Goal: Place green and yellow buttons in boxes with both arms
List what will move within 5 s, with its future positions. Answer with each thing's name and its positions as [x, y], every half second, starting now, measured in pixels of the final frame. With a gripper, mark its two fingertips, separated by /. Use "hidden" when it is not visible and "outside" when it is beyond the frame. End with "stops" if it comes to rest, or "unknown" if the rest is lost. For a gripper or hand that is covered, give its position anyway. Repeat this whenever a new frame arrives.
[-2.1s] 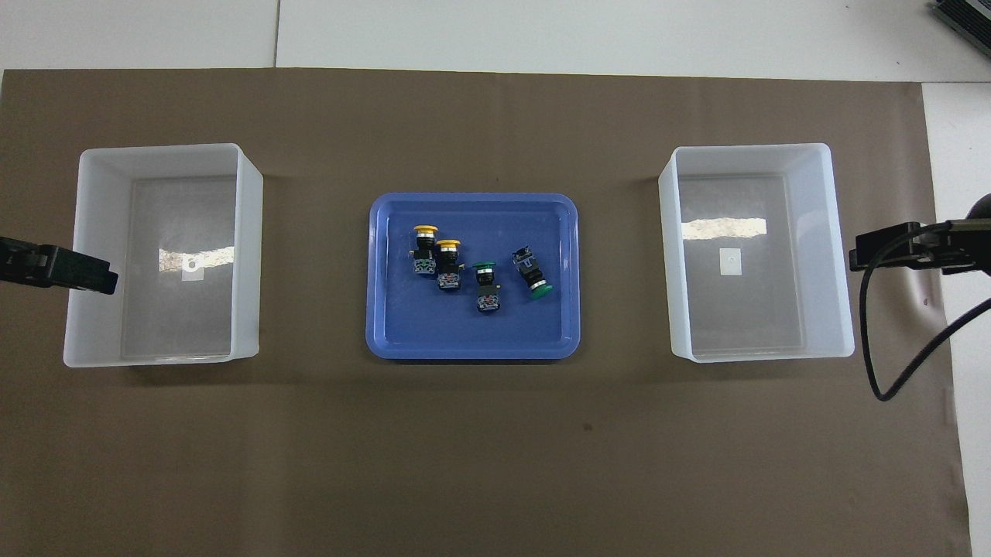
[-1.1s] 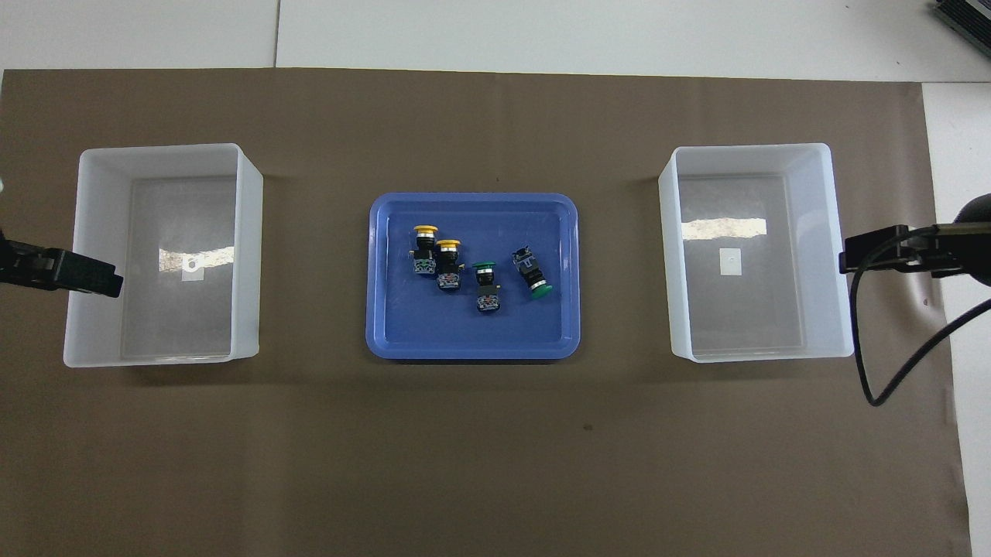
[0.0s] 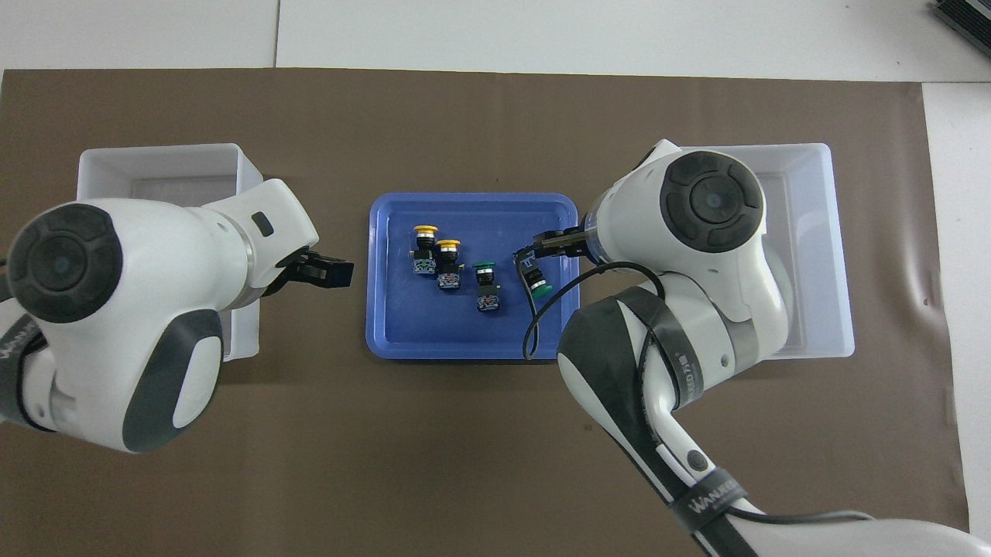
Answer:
yellow button: [424, 249] [424, 249] [424, 249] [425, 249] [425, 250] [414, 253] [362, 232] [256, 206] [176, 201] [183, 209] [198, 206]
green button: [531, 272] [531, 272] [531, 272] [544, 265] [598, 243] [730, 216] [753, 224] [739, 231] [739, 231] hidden [739, 231]
robot's left gripper: [338, 264]/[271, 248] [395, 251]/[336, 243] [427, 243]/[374, 244] [429, 235]/[381, 239] [434, 240]/[393, 244] [427, 249]/[404, 251] [372, 224]/[347, 229] [260, 193]/[235, 199] [179, 192]/[152, 196] [195, 201]/[170, 204] [209, 186]/[164, 192]
robot's right gripper: [618, 238]/[555, 247] [576, 240]/[523, 258] [554, 255]/[508, 275] [538, 263]/[521, 270] [614, 226]/[593, 232] [747, 204]/[727, 209] [759, 215]/[741, 219] [774, 206]/[727, 216] [735, 196]/[677, 208] [593, 244]/[534, 257] [536, 278]/[482, 295]

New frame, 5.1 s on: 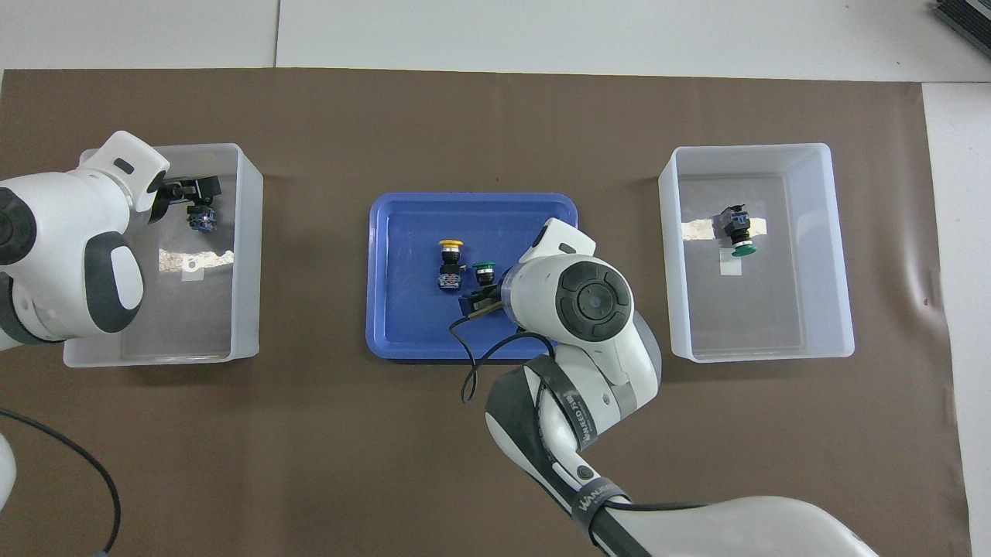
yellow button: [449, 265] [449, 265] [449, 265] [449, 265] [450, 266] [431, 256] [336, 215] [213, 197] [172, 222] [190, 252] [207, 260]
green button: [486, 286] [488, 284] [528, 260] [645, 217] [712, 227] [718, 251] [711, 257] stops
robot's left gripper: [207, 180]/[155, 187] [212, 189]/[147, 192] [334, 211]/[271, 208] [414, 252]/[356, 241] [477, 274]/[426, 265] [454, 269]/[431, 267] [341, 222]/[315, 221] [225, 206]/[198, 209] [185, 231]/[159, 235] [203, 260]/[178, 263] [214, 251]/[156, 255]
robot's right gripper: [532, 280]/[479, 297] [514, 284]/[474, 298] [522, 272]/[499, 278] [662, 218]/[637, 223] [746, 237]/[722, 242] [739, 252]/[703, 259] [780, 219]/[724, 228] [862, 216]/[790, 217] [958, 241]/[874, 235] [954, 246]/[871, 241] [977, 249]/[893, 240]

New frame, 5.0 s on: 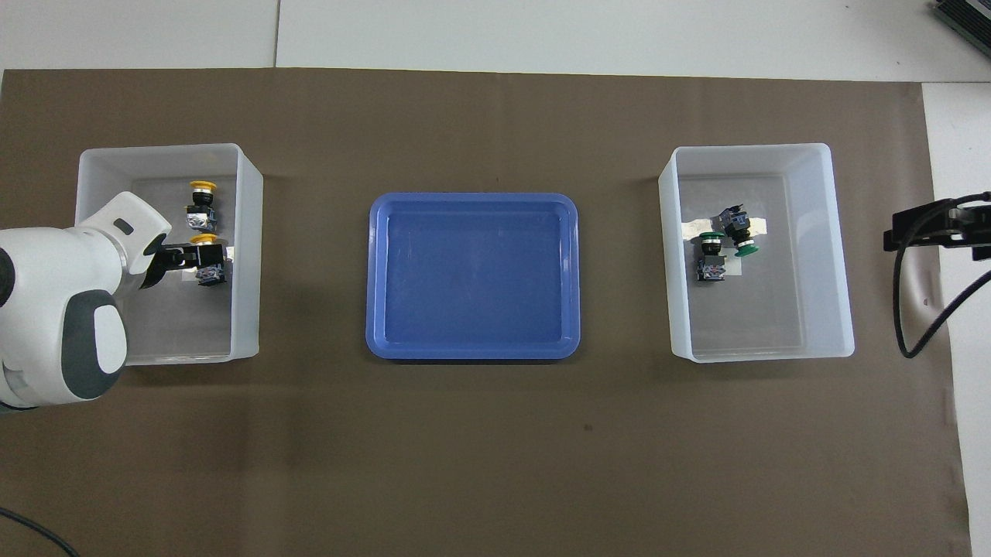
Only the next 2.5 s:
robot's left gripper: [213, 249]/[155, 253] [204, 232]/[139, 229] [180, 242]/[103, 232] [131, 216]/[45, 206] [130, 239]/[46, 229] [126, 244]/[41, 235]
robot's right gripper: [975, 248]/[891, 240] [964, 247]/[880, 241] [944, 245]/[861, 242] stops

